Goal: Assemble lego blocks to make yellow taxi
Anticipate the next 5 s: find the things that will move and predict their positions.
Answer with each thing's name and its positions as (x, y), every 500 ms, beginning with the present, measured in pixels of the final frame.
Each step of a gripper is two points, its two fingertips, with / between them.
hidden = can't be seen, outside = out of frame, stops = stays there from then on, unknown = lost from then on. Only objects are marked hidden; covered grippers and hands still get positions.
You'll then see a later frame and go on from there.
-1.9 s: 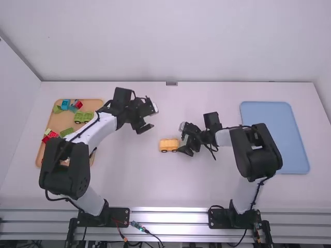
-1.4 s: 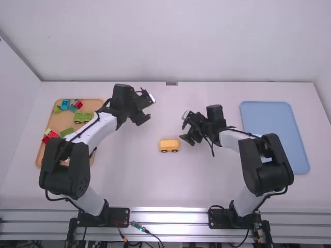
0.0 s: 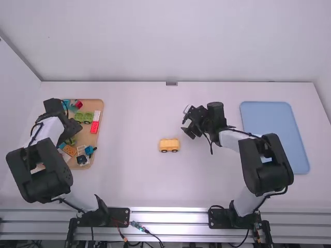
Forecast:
robot's left gripper: (56, 145)/(74, 131) (66, 149)/(81, 134) (68, 153)/(83, 138) (68, 154)/(83, 139) (66, 156)/(81, 140) (69, 158)/(82, 143) (70, 156)/(80, 145) (71, 157)/(81, 145) (71, 158)/(80, 147) (71, 156)/(76, 148) (71, 155)/(76, 148)

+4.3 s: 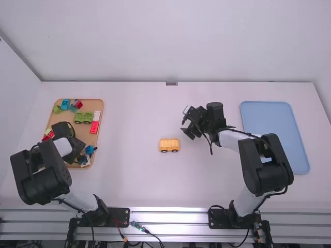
yellow lego brick: hidden hidden hidden hidden (100, 119) (135, 126) (151, 135) (155, 132) (159, 131) (164, 131) (164, 130)
robot's left gripper: (70, 158)/(78, 147) (71, 155)/(76, 148) (72, 156)/(75, 151) (70, 146)/(73, 141) (101, 126)/(106, 124) (133, 130)/(137, 132) (150, 138)/(152, 141) (153, 133)/(155, 136) (157, 133)/(158, 137) (162, 133)/(163, 136) (162, 132)/(163, 135)
robot's right gripper: (181, 128)/(191, 111) (181, 128)/(191, 112) (181, 128)/(191, 111) (181, 128)/(191, 111) (172, 121)/(182, 106) (173, 128)/(173, 112) (170, 131)/(168, 117) (168, 134)/(166, 121) (167, 136)/(164, 122) (166, 136)/(164, 124) (166, 134)/(164, 126)

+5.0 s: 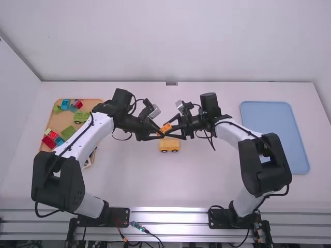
yellow lego brick: (164, 130) (166, 128) (167, 124) (173, 117) (180, 112) (178, 115) (176, 118) stops
robot's left gripper: (162, 132)/(163, 135) (164, 129)/(165, 133) (160, 121)/(167, 134) (152, 105)/(160, 126) (157, 104)/(162, 128) (159, 110)/(166, 133) (168, 110)/(173, 131) (169, 109)/(172, 129) (171, 111)/(172, 129) (171, 113)/(173, 126) (171, 113)/(173, 127)
robot's right gripper: (166, 134)/(164, 126) (167, 130)/(166, 127) (166, 129)/(165, 126) (177, 112)/(179, 112) (178, 109)/(179, 112) (176, 112)/(177, 116) (176, 115)/(177, 120) (176, 116)/(177, 120) (176, 114)/(176, 119) (176, 114)/(177, 119) (172, 116)/(173, 121)

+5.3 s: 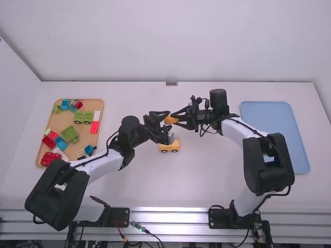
yellow lego brick: (172, 119) (173, 119) (174, 118) (174, 118) (179, 112) (188, 101) (196, 92) (201, 89) stops
robot's left gripper: (170, 112)/(171, 125) (170, 113)/(171, 124) (171, 116)/(172, 124) (171, 117)/(172, 123) (171, 117)/(172, 123) (168, 113)/(169, 118) (150, 98)/(163, 115) (147, 101)/(164, 116) (143, 112)/(160, 125) (138, 109)/(155, 120) (138, 114)/(155, 125)
robot's right gripper: (171, 116)/(173, 121) (174, 115)/(175, 119) (174, 115)/(175, 119) (174, 115)/(175, 119) (174, 112)/(176, 122) (182, 106)/(186, 120) (191, 107)/(199, 117) (195, 107)/(206, 116) (196, 107)/(213, 111) (203, 91)/(223, 90) (199, 92)/(216, 89)

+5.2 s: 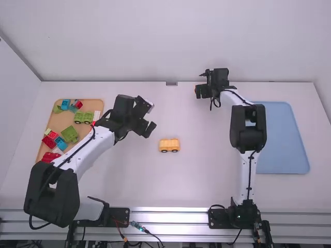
yellow lego brick: (201, 89) (201, 89) (201, 89) (201, 89) (201, 89) (201, 89) (202, 88) (204, 88) (207, 97) (205, 114) (199, 135)
robot's left gripper: (138, 113)/(155, 125) (137, 113)/(154, 125) (137, 113)/(154, 125) (137, 115)/(153, 127) (139, 115)/(155, 127) (139, 114)/(156, 126) (139, 116)/(155, 127) (139, 117)/(155, 128) (138, 117)/(154, 129) (136, 118)/(151, 132) (143, 124)/(154, 141)
robot's right gripper: (196, 90)/(212, 87) (196, 95)/(208, 92) (198, 92)/(205, 91) (197, 89)/(213, 85) (197, 89)/(212, 85) (198, 88)/(214, 84) (198, 88)/(211, 85) (202, 88)/(205, 87) (201, 94)/(205, 93) (206, 109)/(209, 106) (198, 141)/(199, 136)

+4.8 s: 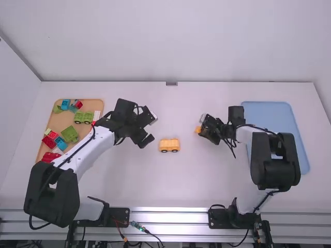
yellow lego brick: (200, 131) (198, 142) (195, 146) (193, 148) (193, 146) stops
robot's left gripper: (141, 122)/(153, 138) (146, 126)/(154, 145) (149, 131)/(155, 150) (149, 131)/(155, 150) (150, 136)/(155, 156) (158, 135)/(162, 156) (166, 135)/(166, 154) (168, 135)/(169, 154) (168, 138)/(169, 156) (170, 136)/(171, 151) (168, 137)/(170, 154)
robot's right gripper: (199, 132)/(201, 128) (198, 144)/(198, 139) (195, 148)/(195, 143) (193, 151)/(192, 146) (192, 145)/(192, 139) (192, 148)/(192, 137) stops

